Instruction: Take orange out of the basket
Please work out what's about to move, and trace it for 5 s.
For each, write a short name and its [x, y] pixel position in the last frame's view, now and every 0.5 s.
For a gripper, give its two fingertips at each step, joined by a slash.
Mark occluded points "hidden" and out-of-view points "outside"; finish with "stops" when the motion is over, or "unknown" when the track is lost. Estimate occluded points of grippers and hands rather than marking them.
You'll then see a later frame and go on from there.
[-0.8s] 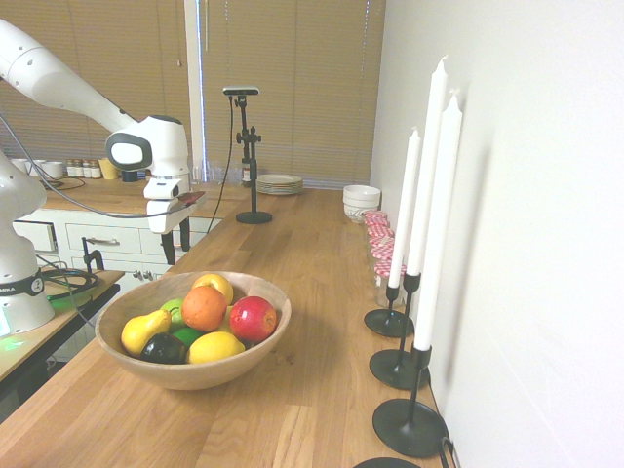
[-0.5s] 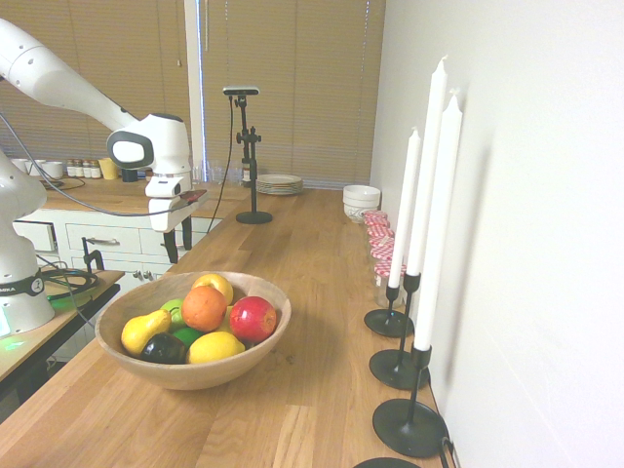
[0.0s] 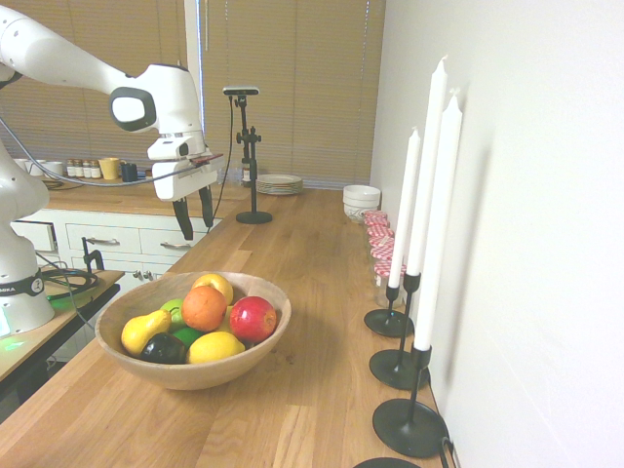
orange: [204, 308] [204, 308] [204, 308] [204, 308] [206, 310] [218, 277] [242, 214] [252, 215] [252, 253] [251, 266] [251, 271]
robot gripper: [189, 240]/[209, 227] [185, 266]/[217, 248] [174, 299]/[214, 275] [184, 326]/[221, 298] [188, 331]/[223, 303] [204, 298]/[233, 271] [233, 232]/[251, 209] [245, 230]/[256, 210] [245, 267]/[256, 248] [244, 281]/[256, 261] [243, 285]/[256, 265]

